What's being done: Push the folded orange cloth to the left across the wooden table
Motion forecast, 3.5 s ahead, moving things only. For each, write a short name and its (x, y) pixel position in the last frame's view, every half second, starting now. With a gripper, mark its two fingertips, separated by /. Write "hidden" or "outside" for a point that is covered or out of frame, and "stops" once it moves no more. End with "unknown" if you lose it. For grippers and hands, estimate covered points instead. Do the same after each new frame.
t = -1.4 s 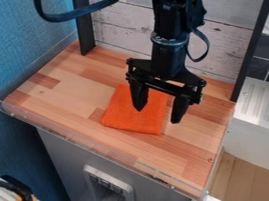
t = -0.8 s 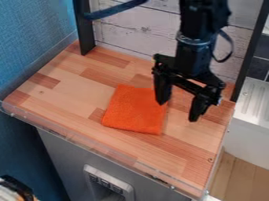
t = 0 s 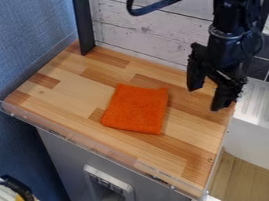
folded orange cloth: (137, 109) (137, 109) (137, 109) (137, 109) (137, 109) (136, 109) (134, 108) (97, 105)
black robot gripper: (192, 90)/(215, 110) (201, 87)/(217, 103) (203, 99)/(207, 101) (201, 107)/(205, 109) (199, 114)/(203, 116) (192, 116)/(196, 118) (162, 112)/(165, 114) (124, 107)/(127, 109)

